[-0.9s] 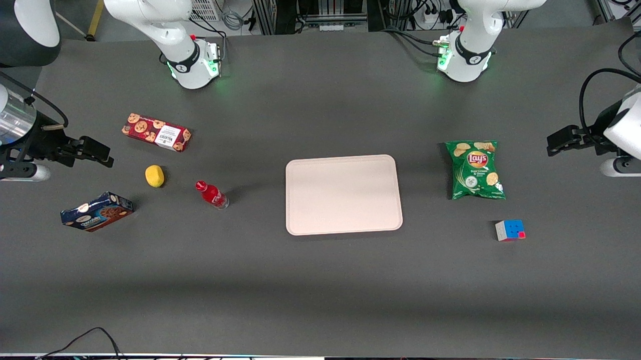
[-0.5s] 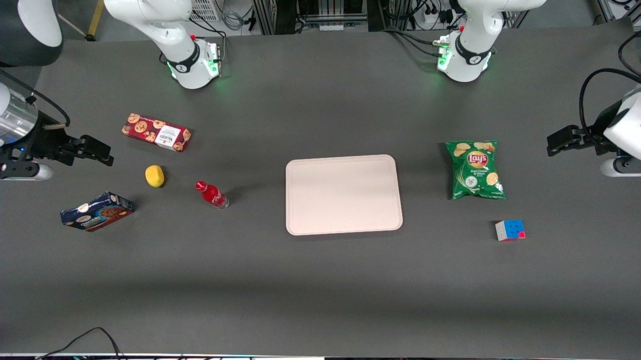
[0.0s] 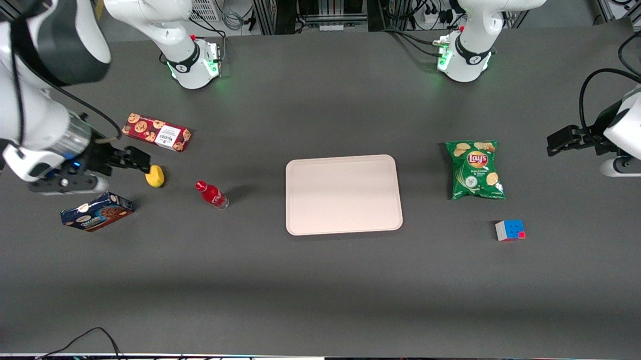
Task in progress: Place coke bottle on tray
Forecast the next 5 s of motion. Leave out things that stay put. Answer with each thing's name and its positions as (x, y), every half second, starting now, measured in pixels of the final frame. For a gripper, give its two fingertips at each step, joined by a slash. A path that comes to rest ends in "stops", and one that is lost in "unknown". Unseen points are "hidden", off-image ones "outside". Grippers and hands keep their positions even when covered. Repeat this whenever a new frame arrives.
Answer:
red coke bottle: (212, 195) (212, 195) (212, 195) (212, 195) (210, 195) (204, 195) (206, 173) (249, 164) (287, 177) (299, 189) (302, 192)
gripper: (113, 173)/(149, 171) (171, 191)/(203, 189) (186, 189)/(215, 187) (190, 187)/(216, 185) (199, 188)/(208, 188) (189, 184)/(199, 183) (183, 159)/(195, 158) (229, 141)/(241, 141) (277, 167)/(289, 168) (296, 180)/(306, 181) (293, 183)/(303, 184)

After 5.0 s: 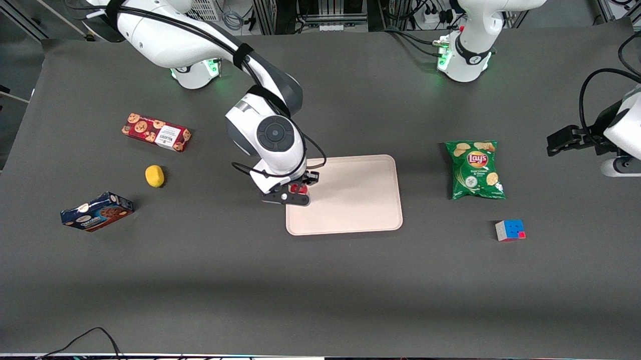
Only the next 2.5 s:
gripper: (293, 183)/(303, 184) (288, 184)/(308, 187) (261, 194)/(293, 200) (164, 197)/(200, 200) (72, 179)/(109, 181) (70, 163)/(105, 165)

